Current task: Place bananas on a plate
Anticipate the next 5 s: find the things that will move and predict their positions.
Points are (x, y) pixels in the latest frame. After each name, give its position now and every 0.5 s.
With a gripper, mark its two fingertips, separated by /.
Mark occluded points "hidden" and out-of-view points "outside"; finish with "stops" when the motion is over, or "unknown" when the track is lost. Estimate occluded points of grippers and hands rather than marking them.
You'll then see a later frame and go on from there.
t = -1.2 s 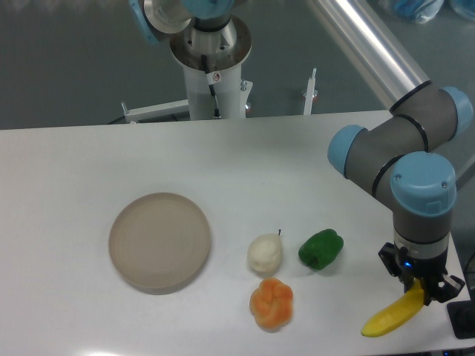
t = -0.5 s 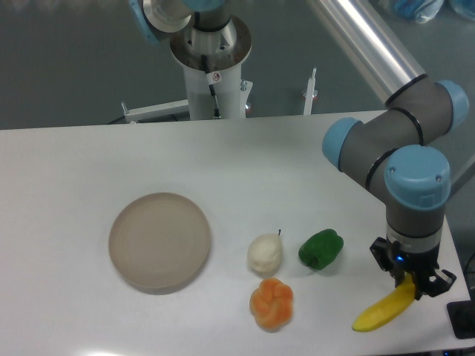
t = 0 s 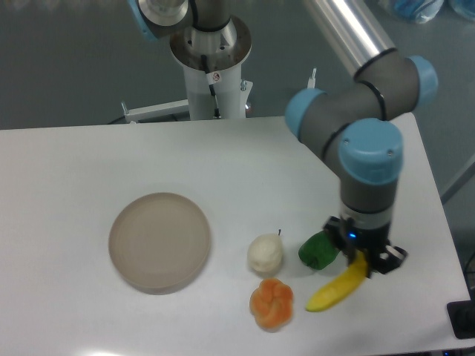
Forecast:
yellow banana: (345, 276) (256, 252) (193, 249) (180, 246) (174, 246) (169, 247) stops
gripper: (366, 274)/(355, 269) (268, 247)/(259, 242) (210, 242)/(201, 238) (193, 241)/(185, 237) (184, 241)/(176, 237) (182, 243)/(174, 240) (180, 244)/(173, 240) (183, 246)/(171, 240) (189, 250)/(163, 237) (200, 255)/(164, 238) (277, 264)/(232, 251)

